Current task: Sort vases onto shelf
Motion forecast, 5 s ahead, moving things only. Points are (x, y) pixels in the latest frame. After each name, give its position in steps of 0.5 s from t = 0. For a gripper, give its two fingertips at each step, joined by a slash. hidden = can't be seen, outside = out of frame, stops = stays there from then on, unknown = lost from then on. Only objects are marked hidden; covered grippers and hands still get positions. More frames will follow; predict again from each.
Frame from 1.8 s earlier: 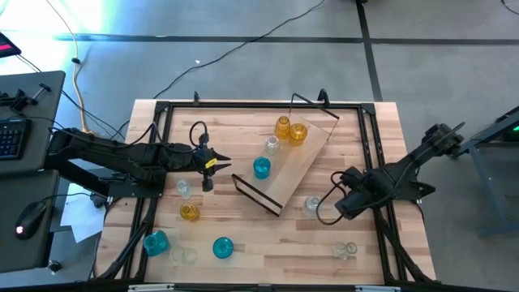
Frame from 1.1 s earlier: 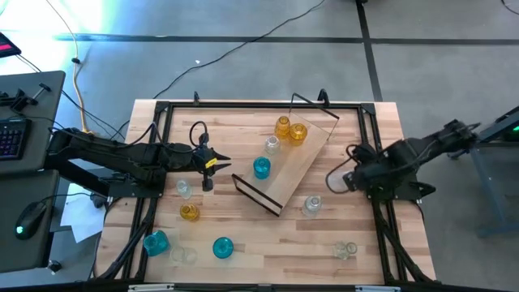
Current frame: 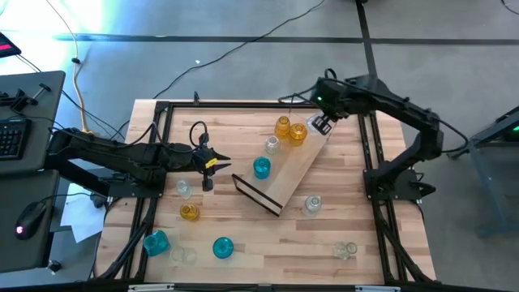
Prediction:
clear glass vase: (316, 124) (318, 122) (316, 125) (314, 127) (312, 127) (308, 127) (303, 121) (301, 118) (298, 116) stops
robot's right gripper: (329, 110)/(329, 110) (332, 106)/(332, 106) (329, 109)/(329, 109) (324, 112)/(324, 112) (322, 111)/(322, 111) (316, 111)/(316, 111) (310, 106)/(310, 106) (305, 104)/(305, 104) (301, 104)/(301, 104) (299, 106)/(299, 106) (296, 110)/(297, 109)

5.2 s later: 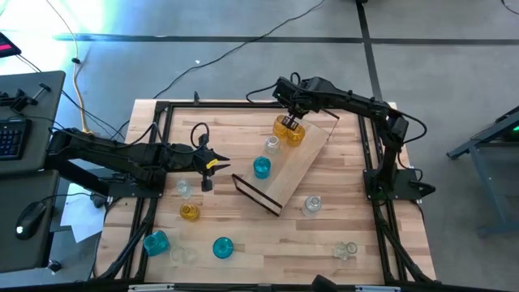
robot's left gripper: (230, 161)/(230, 165) (230, 161)/(230, 165) (230, 161)/(230, 165) (229, 163)/(229, 167) (228, 161)/(229, 166) (225, 196)/(224, 201) (236, 219)/(234, 224) (238, 244)/(236, 248) (233, 256)/(230, 260) (236, 241)/(234, 246) (231, 237)/(226, 251)
robot's right gripper: (296, 110)/(297, 109) (295, 111)/(297, 109) (295, 103)/(297, 100) (297, 129)/(299, 125) (302, 163)/(304, 160) (308, 178)/(310, 174) (308, 179)/(310, 176) (309, 184)/(310, 181) stops

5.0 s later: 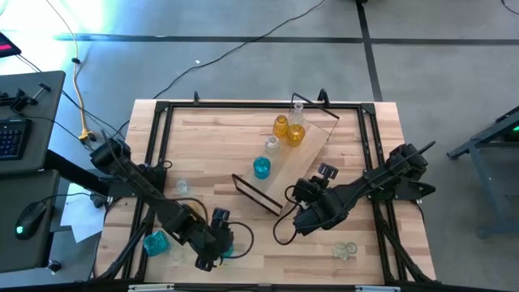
robot's left gripper: (231, 237)/(226, 251) (228, 240)/(222, 255) (224, 243)/(218, 258) (224, 245)/(220, 257) (225, 240)/(222, 256) (220, 252)/(216, 266) (224, 251)/(221, 264) (223, 250)/(220, 263) (223, 246)/(220, 259) stops

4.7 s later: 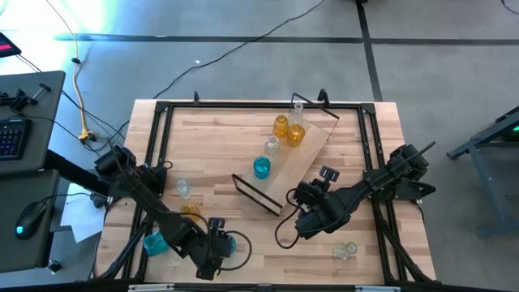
teal glass vase: (225, 245) (225, 246) (224, 245) (224, 244) (228, 237) (234, 224) (239, 212) (247, 203) (262, 192) (276, 181) (285, 177)
robot's left gripper: (225, 245)/(222, 258) (222, 251)/(222, 252) (223, 249)/(223, 250) (222, 245)/(222, 245) (225, 238)/(224, 239) (233, 217)/(233, 217) (237, 209)/(237, 209) (250, 194)/(249, 194) (265, 169)/(265, 169) (278, 170)/(278, 171) (288, 168)/(288, 169)
robot's right gripper: (309, 187)/(311, 184) (309, 187)/(311, 184) (309, 187)/(311, 184) (309, 188)/(311, 185) (309, 188)/(311, 185) (310, 190)/(312, 186) (312, 196)/(314, 192) (312, 195)/(313, 192) (312, 196)/(313, 192) (314, 201)/(316, 198) (332, 189)/(335, 186)

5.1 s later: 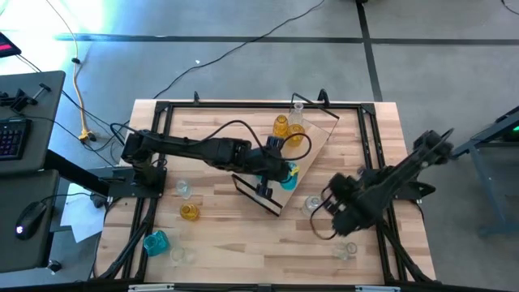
robot's right gripper: (337, 183)/(340, 180) (349, 171)/(352, 169) (349, 168)/(352, 165) (350, 171)/(353, 169) (342, 176)/(344, 174) stops

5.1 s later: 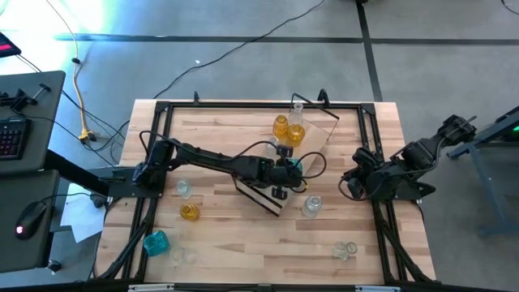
teal glass vase: (293, 168) (293, 168) (294, 168) (294, 168) (294, 168) (293, 168) (293, 169) (289, 171) (285, 173) (281, 175) (278, 176)
robot's left gripper: (295, 166)/(294, 168) (302, 161)/(302, 165) (295, 120)/(298, 125) (224, 98)/(227, 101) (189, 110)/(192, 113) (185, 128)/(188, 131) stops
robot's right gripper: (342, 178)/(344, 175) (342, 178)/(344, 176) (338, 166)/(339, 165) (316, 157)/(316, 157) (300, 150)/(300, 150) (308, 151)/(308, 151) (304, 158)/(304, 158) (295, 163)/(295, 163) (292, 168)/(292, 168) (289, 170)/(289, 170) (287, 170)/(287, 170)

